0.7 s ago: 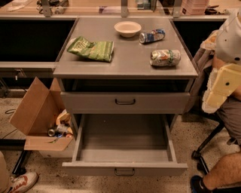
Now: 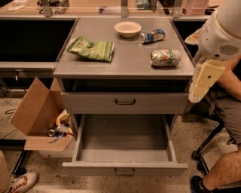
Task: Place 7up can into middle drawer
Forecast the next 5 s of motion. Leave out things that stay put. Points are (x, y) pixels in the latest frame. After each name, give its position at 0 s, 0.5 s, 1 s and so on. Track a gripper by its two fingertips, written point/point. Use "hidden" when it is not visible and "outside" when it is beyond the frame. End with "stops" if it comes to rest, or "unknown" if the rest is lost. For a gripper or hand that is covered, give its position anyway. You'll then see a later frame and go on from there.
silver and green 7up can: (165, 58) (165, 58) (165, 58) (165, 58) (165, 58) (165, 58) (165, 58) (165, 58) (163, 58) (160, 57) (157, 63)
robot gripper with yellow fingers: (194, 100)/(186, 41) (184, 95)/(176, 41) (174, 91)/(166, 41) (174, 87)/(169, 40) (171, 81)/(170, 38) (169, 77)/(170, 38) (166, 76)/(169, 40) (164, 75)/(165, 46) (162, 71)/(163, 49) (161, 66)/(161, 50) (157, 72)/(158, 56)

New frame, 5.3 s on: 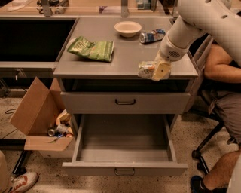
silver and green 7up can: (154, 70) (155, 79) (157, 100) (162, 113) (163, 117) (165, 134) (166, 139) (159, 141) (152, 144) (147, 146) (145, 144)
robot gripper with yellow fingers: (155, 80)/(156, 62) (156, 88)/(157, 71) (158, 109)/(159, 91) (162, 123)/(162, 105) (163, 126)/(164, 110) (164, 142)/(166, 127) (164, 147)/(166, 133) (158, 149)/(159, 136) (151, 151)/(152, 138) (145, 152)/(148, 140) (142, 151)/(145, 139)

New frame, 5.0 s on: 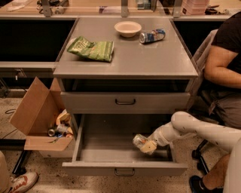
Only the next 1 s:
silver and green 7up can: (145, 144) (146, 144) (149, 148)
robot gripper with yellow fingers: (142, 151)/(145, 139) (142, 149)/(147, 137) (142, 150)/(151, 134)

